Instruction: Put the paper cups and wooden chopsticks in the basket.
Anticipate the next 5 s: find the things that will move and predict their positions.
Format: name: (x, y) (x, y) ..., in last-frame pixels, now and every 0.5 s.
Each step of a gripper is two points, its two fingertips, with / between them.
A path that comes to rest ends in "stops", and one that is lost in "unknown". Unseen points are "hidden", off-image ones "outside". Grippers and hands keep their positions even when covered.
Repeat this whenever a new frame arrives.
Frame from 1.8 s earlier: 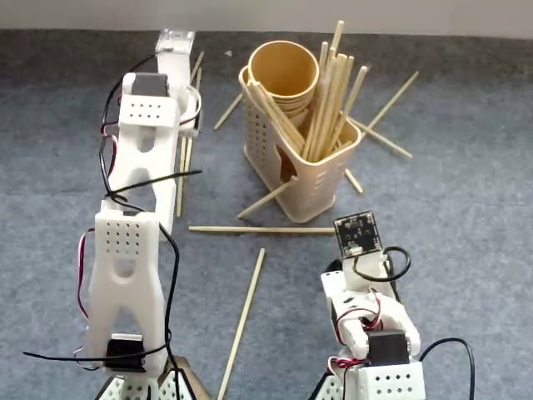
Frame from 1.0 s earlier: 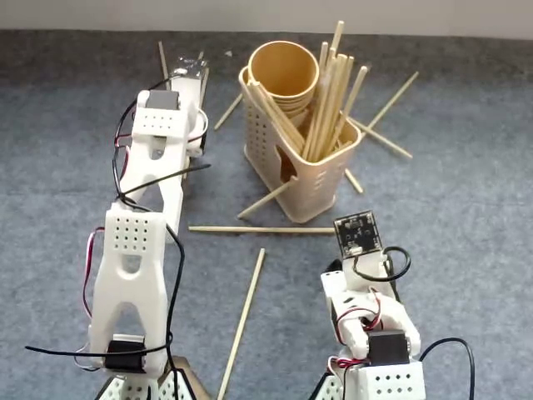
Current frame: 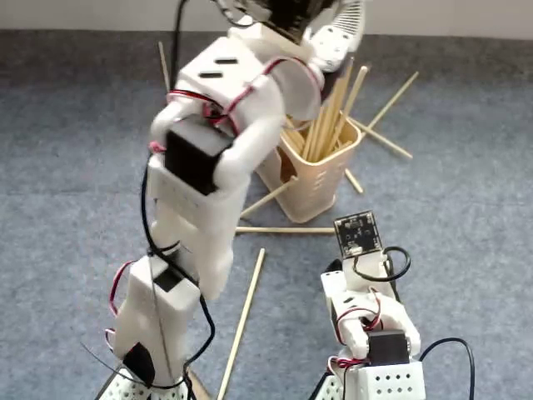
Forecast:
wooden chopstick: hidden hidden (273, 57) (298, 59) (329, 62) (360, 65) (356, 81) (353, 97) (342, 118) (302, 163) (271, 198)
wooden chopstick: hidden hidden (269, 55) (294, 58) (325, 61) (356, 65) (352, 77) (347, 89) (343, 100) (340, 109) (339, 117)
left gripper: (358, 0)/(346, 0) (320, 32)/(307, 30) (281, 64)/(268, 59) (301, 67)/(289, 62) (337, 62)/(323, 57) (372, 58)/(358, 53) (348, 71)/(328, 63) (323, 83)/(299, 74) (302, 92)/(274, 82) (294, 88)/(269, 83) (251, 96)/(228, 95)
right gripper: (336, 261)/(353, 257) (336, 261)/(353, 257) (336, 261)/(353, 257) (335, 261)/(352, 257) (334, 261)/(351, 257) (333, 261)/(350, 257) (333, 261)/(350, 257) (333, 261)/(350, 257) (335, 260)/(351, 256) (342, 258)/(359, 255) (354, 254)/(371, 253)

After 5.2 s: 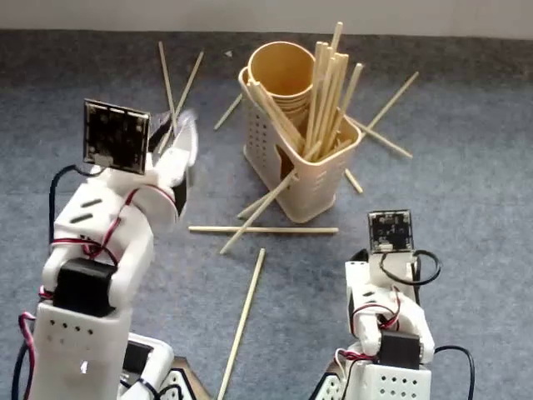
beige plastic basket: (300, 150) (300, 150) (300, 150) (300, 150) (300, 150) (300, 150) (300, 150) (300, 150) (298, 147) (291, 139) (287, 137)
stack of brown paper cups: (283, 82) (283, 82) (283, 82) (283, 82) (283, 82) (283, 82) (283, 82) (283, 82) (282, 80) (279, 71) (277, 69)
wooden chopstick: (271, 198) (271, 198) (271, 198) (271, 198) (271, 198) (271, 198) (271, 198) (271, 196) (267, 187) (252, 166) (246, 155)
wooden chopstick: (341, 117) (341, 117) (341, 117) (341, 117) (341, 117) (341, 117) (341, 117) (341, 117) (336, 113) (319, 103) (313, 102)
wooden chopstick: (293, 180) (293, 180) (293, 180) (293, 180) (293, 180) (293, 180) (293, 180) (293, 179) (264, 176) (175, 167) (129, 171)
left gripper: (190, 113)/(167, 115) (207, 164)/(187, 165) (218, 203)/(200, 202) (218, 216)/(200, 213) (218, 226)/(200, 222) (214, 224)/(197, 220) (200, 204)/(181, 202) (242, 204)/(225, 197) (263, 201)/(248, 192) (239, 194)/(228, 186) (225, 187)/(216, 181)
right gripper: (364, 250)/(381, 250) (339, 261)/(355, 257) (322, 271)/(338, 263) (321, 277)/(336, 268) (320, 282)/(335, 272) (320, 282)/(335, 272) (322, 281)/(337, 271) (335, 275)/(350, 269) (343, 272)/(359, 267) stops

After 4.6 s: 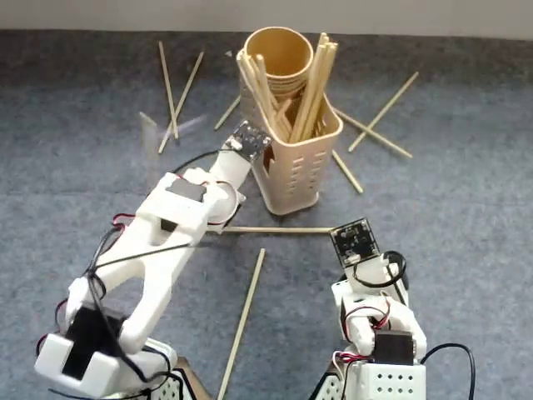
beige plastic basket: (289, 137) (286, 137) (283, 138) (283, 139) (284, 141) (284, 143) (266, 143) (248, 142) (233, 143) (232, 148) (232, 148)
stack of brown paper cups: (278, 68) (276, 70) (274, 71) (285, 74) (296, 76) (307, 79) (284, 78) (260, 76) (242, 77) (243, 83) (242, 83)
wooden chopstick: (248, 160) (245, 154) (242, 148) (246, 155) (250, 162) (253, 169) (223, 166) (194, 163) (169, 169) (156, 199) (121, 185)
wooden chopstick: (315, 100) (312, 102) (310, 104) (318, 122) (327, 139) (336, 157) (322, 193) (309, 230) (298, 257) (297, 248) (297, 248)
wooden chopstick: (152, 165) (120, 172) (89, 180) stops
left gripper: (233, 192)/(223, 185) (222, 186)/(213, 179) (212, 180)/(203, 173) (209, 189)/(201, 182) (206, 199)/(198, 192) (203, 208)/(196, 201) (180, 202)/(173, 195) (157, 196)/(150, 190) (140, 201)/(132, 194) (137, 232)/(128, 227) (112, 211)/(103, 206)

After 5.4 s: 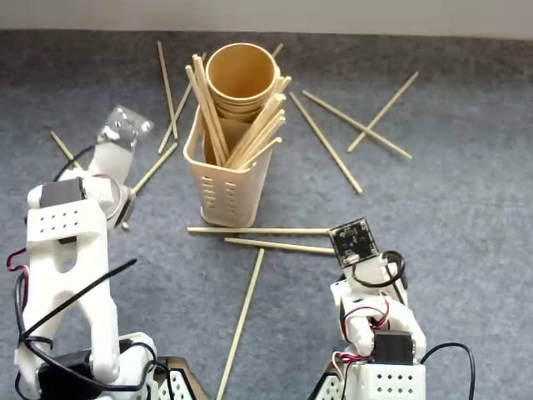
beige plastic basket: (232, 148) (242, 149) (239, 148) (234, 147) (228, 146) (232, 146) (233, 145) (238, 140) (241, 136) stops
stack of brown paper cups: (242, 83) (257, 85) (250, 84) (242, 82) (231, 80) (238, 81) (242, 80) (244, 75) (245, 72) stops
wooden chopstick: (132, 192) (154, 198) (142, 195) (132, 193) stops
wooden chopstick: (297, 248) (297, 248) (297, 248) (297, 248) (297, 247) (297, 247) (298, 243) (313, 243) (298, 201) (256, 128) (215, 54)
wooden chopstick: (262, 230) (262, 230) (262, 230) (262, 230) (262, 230) (262, 230) (262, 231) (279, 232) (272, 186) (242, 111) (212, 35)
left gripper: (135, 193)/(127, 188) (200, 178)/(183, 177) (167, 171)/(152, 171) (141, 165)/(126, 167) (139, 164)/(124, 167) (134, 164)/(120, 167) stops
right gripper: (344, 272)/(360, 267) (347, 272)/(363, 267) (320, 254)/(336, 233) (294, 244)/(310, 211) (293, 242)/(301, 210) (300, 251)/(305, 221) (303, 249)/(305, 229) (318, 247)/(321, 237) (299, 203)/(306, 195) (251, 127)/(263, 120) (202, 50)/(221, 45)

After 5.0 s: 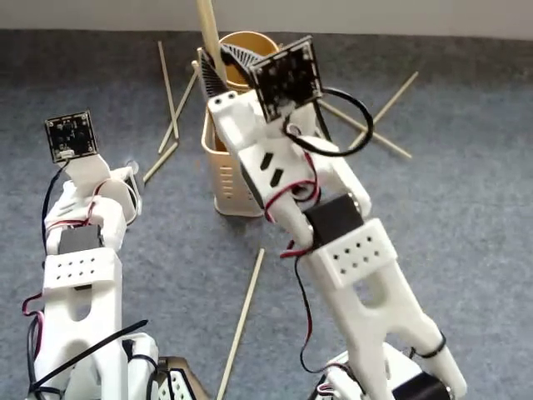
beige plastic basket: (241, 136) (244, 137) (246, 138) (252, 138) (252, 138) (240, 136) stops
stack of brown paper cups: (247, 72) (252, 73) (256, 73) (268, 73) (268, 73) (247, 72) stops
wooden chopstick: (215, 54) (259, 67) (264, 72) (282, 67) (284, 67) (254, 104) stops
wooden chopstick: (212, 35) (256, 46) (261, 52) (285, 47) (290, 47) (265, 107) stops
wooden chopstick: (357, 124) (357, 124) (357, 124) (357, 124) (357, 124) (357, 124) (357, 124) (357, 124) (358, 128) (356, 151) (351, 177)
wooden chopstick: (383, 112) (383, 112) (383, 112) (383, 112) (383, 112) (383, 112) (383, 112) (383, 112) (383, 112) (385, 119) (387, 131)
right gripper: (202, 50)/(221, 45) (252, 78)/(268, 75) (256, 82)/(272, 78) (272, 87)/(288, 85) (273, 86)/(289, 85) (267, 78)/(296, 71) (400, 53)/(432, 53) (383, 72)/(415, 71) (351, 102)/(383, 99) (352, 136)/(381, 130) (349, 159)/(376, 151)

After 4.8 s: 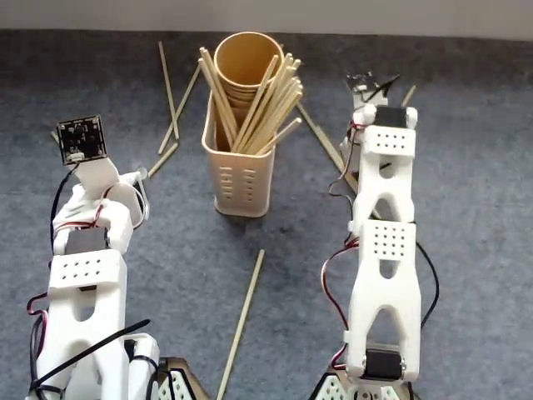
wooden chopstick: (326, 144) (326, 144) (325, 144) (324, 144) (367, 106) (376, 48) (293, 43) (241, 71) (226, 69) (236, 64) (240, 65)
wooden chopstick: (351, 177) (351, 177) (351, 177) (351, 177) (377, 134) (375, 64) (294, 61) (244, 84) (229, 79) (240, 105) (243, 112)
wooden chopstick: (387, 131) hidden hidden (374, 130) stops
right gripper: (350, 158)/(376, 150) (348, 160)/(375, 152) (341, 168)/(366, 157) (334, 175)/(357, 163) (369, 132)/(380, 129) (371, 22)/(388, 24) (283, 27)/(303, 24) (231, 89)/(250, 82) (214, 72)/(231, 64) (226, 61)/(241, 56) (232, 63)/(246, 60)

